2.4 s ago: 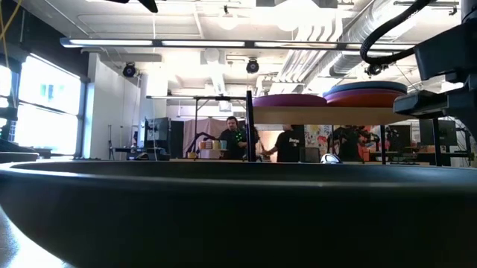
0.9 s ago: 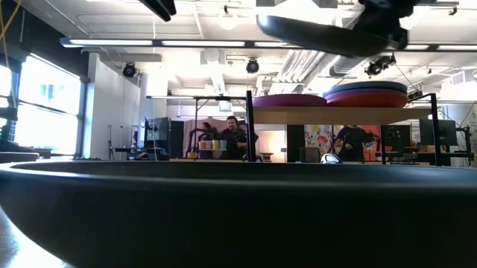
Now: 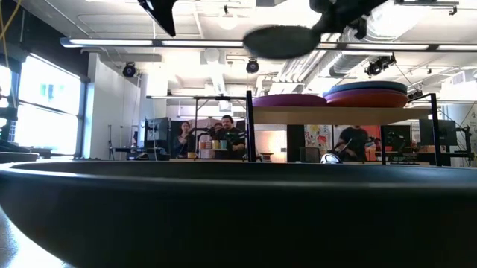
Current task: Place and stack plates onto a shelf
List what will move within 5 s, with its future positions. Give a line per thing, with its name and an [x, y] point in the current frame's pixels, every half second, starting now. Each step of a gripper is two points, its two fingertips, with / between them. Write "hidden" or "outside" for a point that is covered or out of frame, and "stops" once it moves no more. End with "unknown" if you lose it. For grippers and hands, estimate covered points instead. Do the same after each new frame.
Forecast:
black plate: [281, 42] [290, 69] [291, 79] [294, 86] [294, 88] [292, 88] [290, 88] [288, 87] [289, 87] [290, 92] [290, 94]
robot's left gripper: [171, 33]/[174, 36] [164, 41]/[167, 44] [162, 46]/[165, 49] stops
robot's right gripper: [311, 31]/[311, 31] [316, 53]/[316, 53] [314, 71]/[314, 71] [316, 80]/[316, 80] [319, 86]/[319, 86] [314, 85]/[314, 85] [315, 85]/[315, 85] [315, 85]/[315, 85] [316, 86]/[316, 86] [312, 86]/[317, 88] [299, 73]/[304, 76]

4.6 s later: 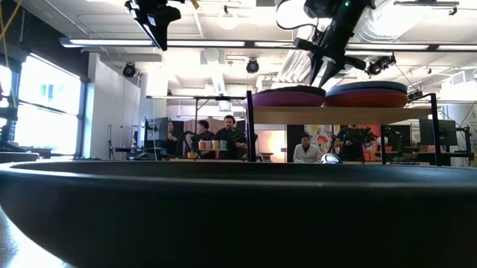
robot's left gripper: [161, 48]/[165, 50] [161, 48]/[165, 50] [161, 48]/[165, 50] [161, 48]/[165, 50] [162, 48]/[166, 50] [163, 47]/[167, 50] [173, 51]/[177, 51] [169, 42]/[174, 37] [149, 27]/[156, 19] [110, 49]/[119, 42] [108, 51]/[117, 45]
robot's right gripper: [311, 86]/[318, 88] [296, 74]/[300, 77] [299, 97]/[304, 99] [313, 102]/[318, 103] [316, 103]/[321, 104] [301, 70]/[306, 73] [314, 42]/[319, 48] [331, 70]/[337, 78] [344, 131]/[349, 138] [334, 147]/[338, 154] [330, 162]/[334, 169]

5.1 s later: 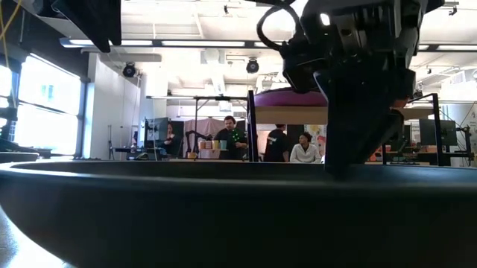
black plate: [255, 214] [268, 214] [278, 194] [275, 102] [277, 44] [271, 39] [272, 42] [279, 59] [280, 65] [291, 61] [293, 68]
robot's left gripper: [109, 51]/[118, 45] [111, 51]/[120, 45] [113, 51]/[122, 45] [125, 55]/[133, 50] [136, 54]/[141, 52] [130, 51]/[134, 53] [130, 47]/[134, 50] [127, 47]/[131, 51] [125, 50]/[129, 54] [123, 52]/[127, 56] [129, 52]/[133, 56]
robot's right gripper: [333, 171]/[337, 177] [335, 183]/[336, 184] [329, 166]/[329, 166] [304, 78]/[304, 78] [301, 33]/[301, 33] [292, 31]/[292, 31] [299, 42]/[299, 42] [302, 60]/[302, 60] [301, 62]/[301, 62] [313, 57]/[313, 57] [325, 63]/[325, 63]

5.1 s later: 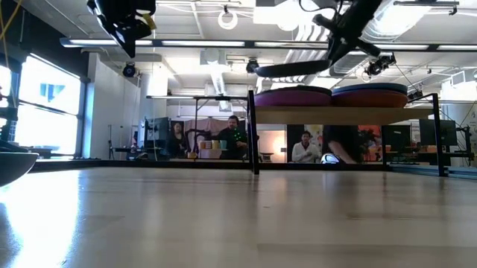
black plate: [293, 69] [290, 85] [294, 90] stops
robot's left gripper: [129, 53]/[133, 57] [129, 53]/[133, 57] [129, 53]/[133, 57] [129, 54]/[133, 58] [127, 60]/[130, 63] [132, 64]/[135, 66] [141, 63]/[145, 64] stops
robot's right gripper: [325, 67]/[325, 67] [322, 85]/[322, 85] [323, 88]/[323, 88] [318, 86]/[324, 89] [324, 75]/[332, 79] [319, 63]/[327, 68] [307, 76]/[315, 80] [306, 87]/[314, 90] [289, 49]/[297, 56] [299, 87]/[309, 91] [299, 96]/[308, 98]

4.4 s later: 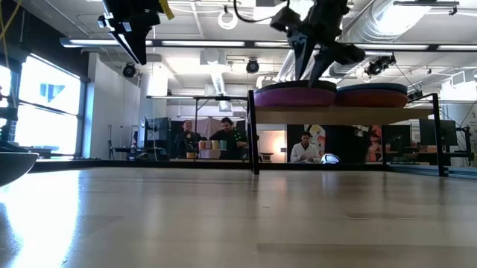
robot's left gripper: [140, 63]/[145, 64] [140, 63]/[144, 64] [141, 63]/[144, 64] [138, 67]/[141, 67] [133, 62]/[137, 60] [113, 53]/[118, 48] [74, 85]/[75, 84] [39, 131]/[32, 135] [13, 133]/outside [14, 147]/outside outside
robot's right gripper: [299, 80]/[308, 85] [299, 95]/[308, 97] [297, 96]/[306, 98] [288, 78]/[297, 83] [278, 20]/[285, 26] [306, 38]/[312, 41] [305, 31]/[310, 35] [315, 31]/[319, 35] stops

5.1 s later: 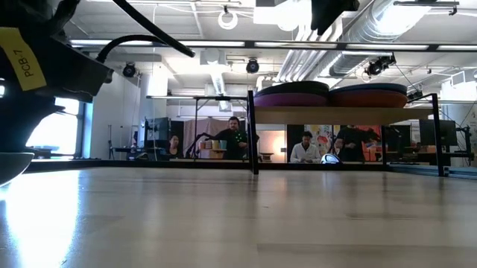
black plate: [7, 168] [25, 150] [43, 132] [87, 108] [148, 80] [209, 52] [208, 58] [207, 60] [205, 60] [206, 60] [202, 63]
robot's left gripper: outside outside [12, 140]/[12, 140] [85, 73]/[85, 73] [143, 66]/[143, 66] [174, 55]/[174, 55] [177, 57]/[177, 57] [177, 57]/[177, 57] [177, 57]/[177, 57] [177, 57]/[177, 57] [173, 60]/[173, 60]
robot's right gripper: [315, 31]/[319, 35] [313, 31]/[318, 35] [311, 30]/[316, 34] [313, 31]/[318, 35] [295, 31]/[300, 35] [274, 25]/[279, 29] [264, 18]/[269, 22] [256, 28]/[261, 32] [251, 25]/[257, 29] [251, 29]/[256, 34] [242, 32]/[248, 37]

